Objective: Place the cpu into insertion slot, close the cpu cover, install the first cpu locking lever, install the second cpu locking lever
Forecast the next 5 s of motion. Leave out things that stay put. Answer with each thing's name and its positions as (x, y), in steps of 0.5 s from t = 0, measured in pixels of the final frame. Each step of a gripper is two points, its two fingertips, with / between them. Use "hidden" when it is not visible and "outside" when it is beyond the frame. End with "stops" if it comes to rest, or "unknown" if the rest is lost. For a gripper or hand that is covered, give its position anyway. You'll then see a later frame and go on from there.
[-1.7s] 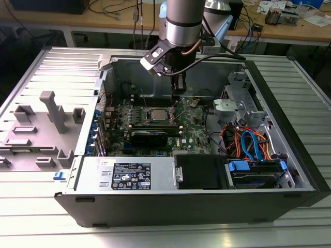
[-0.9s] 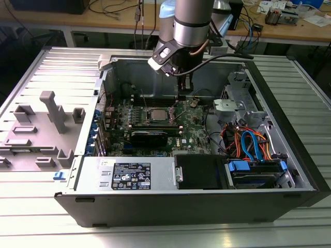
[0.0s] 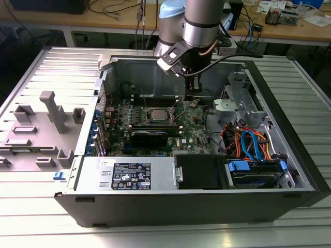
gripper: (187, 99)/(187, 99) (190, 99)/(190, 99) (190, 99)/(190, 99) (190, 99)/(190, 99) (191, 100)/(191, 100) (191, 101)/(191, 101) (192, 102)/(192, 102) (192, 103)/(192, 103) (191, 105)/(191, 105) stops

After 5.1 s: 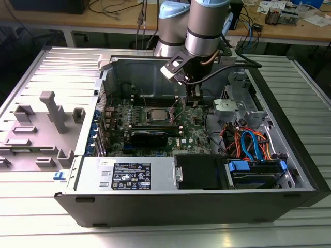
gripper: (189, 105)/(189, 105) (189, 105)/(189, 105) (188, 105)/(188, 105) (187, 105)/(187, 105) (187, 105)/(187, 105) (186, 105)/(186, 105) (185, 105)/(185, 105) (184, 105)/(184, 105) (183, 105)/(183, 105) stops

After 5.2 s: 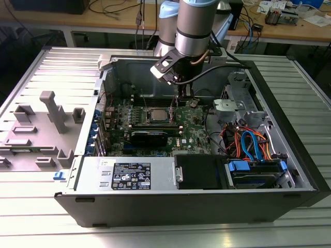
metal CPU socket cover: (172, 107) (171, 107) (171, 107) (171, 107) (171, 107) (170, 107) (169, 108) (164, 111) (159, 114) stops
gripper: (181, 105)/(181, 105) (180, 105)/(180, 105) (180, 105)/(180, 105) (180, 105)/(180, 105) (178, 105)/(178, 105) (177, 105)/(177, 105) (177, 105)/(177, 105) (176, 105)/(176, 105) (175, 105)/(175, 105) (175, 105)/(175, 105) (172, 105)/(172, 105)

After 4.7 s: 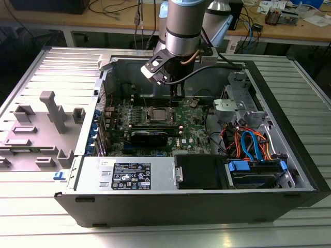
gripper: (174, 105)/(174, 105) (171, 105)/(171, 105) (167, 105)/(167, 105) (165, 105)/(165, 105) (164, 105)/(164, 105) (162, 106)/(162, 106) (159, 107)/(159, 107) (156, 108)/(156, 108) (154, 110)/(154, 110) (153, 112)/(153, 112) (152, 114)/(152, 114)

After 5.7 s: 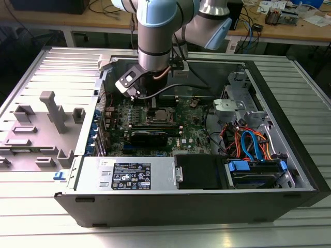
gripper: (151, 115)/(151, 114) (151, 114)/(151, 114) (153, 114)/(153, 114) (157, 114)/(157, 114) (159, 114)/(159, 114) (159, 114)/(159, 114) (159, 114)/(159, 114) (159, 113)/(159, 112) stops

